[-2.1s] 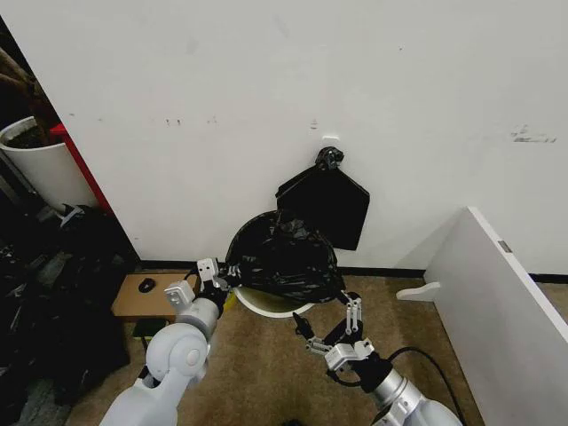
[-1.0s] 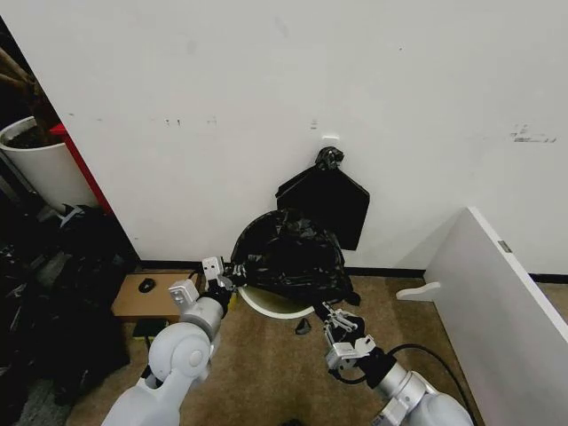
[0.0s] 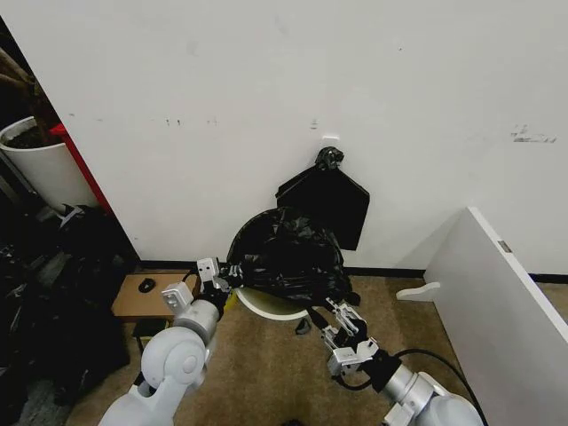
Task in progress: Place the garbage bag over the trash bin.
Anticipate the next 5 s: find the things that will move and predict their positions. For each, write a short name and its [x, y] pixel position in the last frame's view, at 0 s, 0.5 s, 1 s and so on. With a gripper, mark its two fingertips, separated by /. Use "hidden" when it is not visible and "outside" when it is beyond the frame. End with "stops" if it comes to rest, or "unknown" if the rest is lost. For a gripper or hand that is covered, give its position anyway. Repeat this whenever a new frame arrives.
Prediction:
black garbage bag: [289, 256] [287, 256] [289, 260] [291, 263] [294, 266] [293, 263] [291, 259] [308, 268] [320, 278] [327, 282] [328, 285]
white trash bin: [286, 264] [284, 263] [287, 264] [291, 264] [294, 265] [293, 262] [291, 259] [308, 268] [320, 276] [327, 280] [328, 283]
robot's left gripper: [242, 255]/[242, 255] [242, 254]/[242, 254] [244, 253]/[245, 253] [253, 253]/[253, 253] [251, 257]/[251, 257] [249, 265]/[249, 265] [247, 252]/[247, 251] [268, 261]/[268, 261] [272, 267]/[272, 267] [281, 272]/[281, 272] [285, 272]/[285, 272]
robot's right gripper: [317, 294]/[310, 307] [313, 300]/[313, 300] [290, 347]/[290, 347] [317, 324]/[317, 324] [313, 339]/[310, 349] [323, 303]/[307, 342] [320, 274]/[299, 283] [308, 276]/[305, 276] [331, 270]/[331, 270] [329, 259]/[329, 259] [326, 259]/[326, 259]

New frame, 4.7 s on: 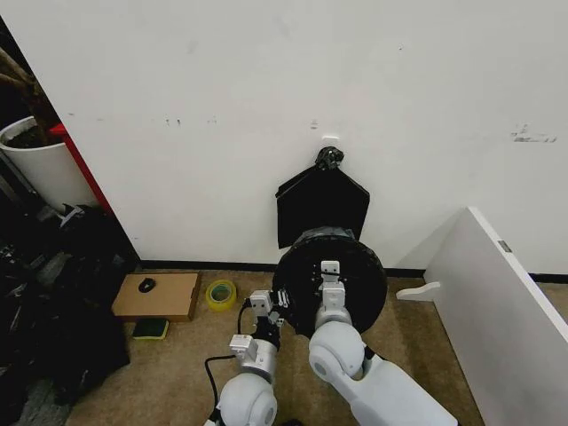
black garbage bag: [330, 282] [326, 287] [316, 283] [314, 281] [313, 281] [313, 281] [314, 282] [319, 284] [320, 287] [322, 291] [323, 294]
white trash bin: [330, 281] [326, 284] [316, 280] [314, 278] [313, 277] [313, 276] [314, 278] [319, 279] [321, 279] stops
robot's left gripper: [283, 272]/[283, 272] [283, 274]/[283, 274] [268, 265]/[268, 265] [271, 270]/[271, 270] [269, 265]/[269, 265] [270, 265]/[270, 265] [271, 268]/[271, 268] [274, 268]/[274, 268] [272, 268]/[272, 268] [277, 267]/[277, 267] [279, 267]/[279, 267]
robot's right gripper: [327, 260]/[327, 260] [327, 257]/[327, 257] [331, 265]/[331, 265] [316, 265]/[315, 265] [312, 265]/[312, 265] [333, 260]/[333, 260] [322, 257]/[321, 257] [296, 260]/[295, 260] [293, 256]/[293, 256] [301, 257]/[301, 257] [316, 254]/[315, 254]

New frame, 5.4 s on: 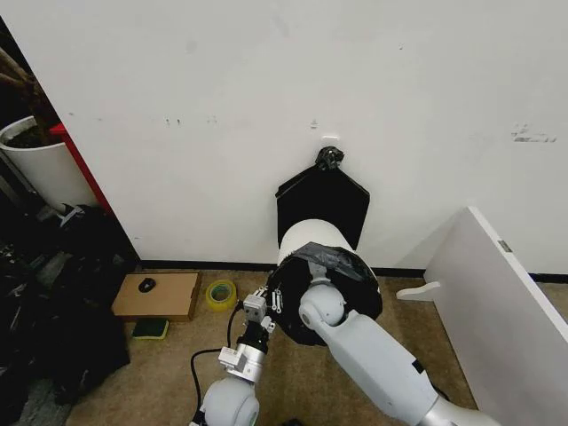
black garbage bag: [324, 294] [318, 287] [314, 286] [311, 286] [309, 286] [310, 287] [309, 290] [307, 295] [309, 296] [307, 292] [305, 289]
white trash bin: [323, 281] [318, 277] [315, 278] [312, 280] [310, 281] [310, 283] [310, 286] [307, 291] stops
robot's left gripper: [279, 266]/[279, 266] [271, 263]/[271, 263] [266, 260]/[266, 260] [263, 261]/[263, 261] [264, 263]/[265, 263] [265, 264]/[265, 264] [266, 266]/[266, 266] [262, 271]/[262, 271] [258, 257]/[258, 257] [265, 260]/[265, 260] [259, 260]/[259, 260]
robot's right gripper: [330, 250]/[330, 250] [303, 262]/[303, 262] [292, 267]/[292, 267] [289, 281]/[289, 281] [319, 242]/[309, 251] [328, 233]/[310, 249] [321, 236]/[321, 236] [339, 234]/[339, 234] [345, 244]/[345, 244] [349, 226]/[345, 229] [377, 223]/[355, 228]

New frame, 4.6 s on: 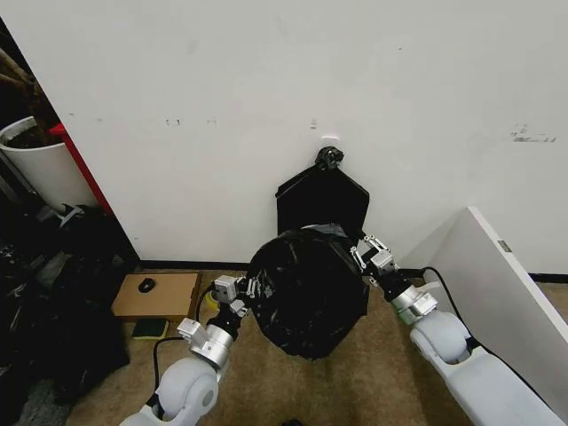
black garbage bag: [307, 291] [305, 289] [301, 287] [297, 272] [286, 257] [286, 253] [289, 251] [291, 249] [295, 249] stops
white trash bin: [307, 288] [305, 287] [301, 286] [298, 272] [291, 256] [293, 252] [296, 250] [299, 248] [303, 248] stops
robot's left gripper: [263, 259]/[263, 259] [259, 260]/[259, 260] [256, 259]/[256, 259] [249, 255]/[249, 255] [250, 256]/[250, 256] [252, 253]/[252, 253] [256, 251]/[257, 251] stops
robot's right gripper: [348, 225]/[342, 230] [378, 226]/[354, 230] [364, 232]/[344, 252] [408, 218]/[379, 211] [353, 272]/[318, 292] [330, 290]/[295, 320] [345, 286]/[311, 307] [328, 293]/[315, 301] [330, 299]/[330, 299] [338, 297]/[338, 297] [341, 298]/[339, 300]

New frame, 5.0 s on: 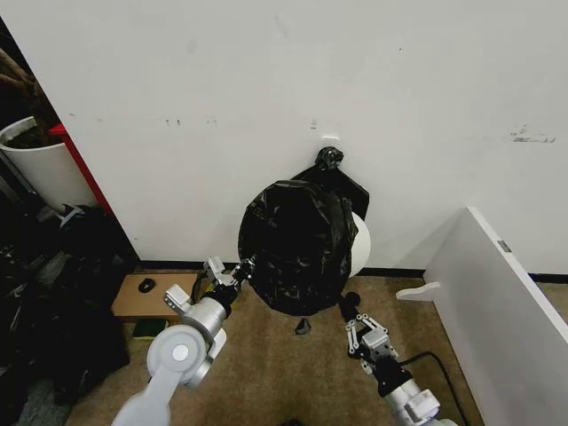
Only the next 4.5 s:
black garbage bag: [297, 248] [296, 251] [294, 286] [292, 321] [294, 327] stops
white trash bin: [304, 248] [302, 250] [297, 285] [293, 320] [293, 328] stops
robot's left gripper: [259, 249]/[259, 249] [258, 252]/[258, 252] [260, 303]/[261, 303] [257, 315]/[257, 315] [255, 312]/[263, 310] [240, 303]/[265, 298] [206, 278]/[245, 278] [189, 269]/[231, 266] [199, 274]/[238, 270] [199, 269]/[238, 265]
robot's right gripper: [341, 298]/[339, 300] [362, 283]/[343, 288] [405, 258]/[362, 267] [372, 262]/[331, 281] [368, 267]/[327, 286] [367, 267]/[326, 287] [378, 261]/[340, 270] [405, 262]/[363, 266] [409, 261]/[366, 265] [430, 254]/[384, 258]

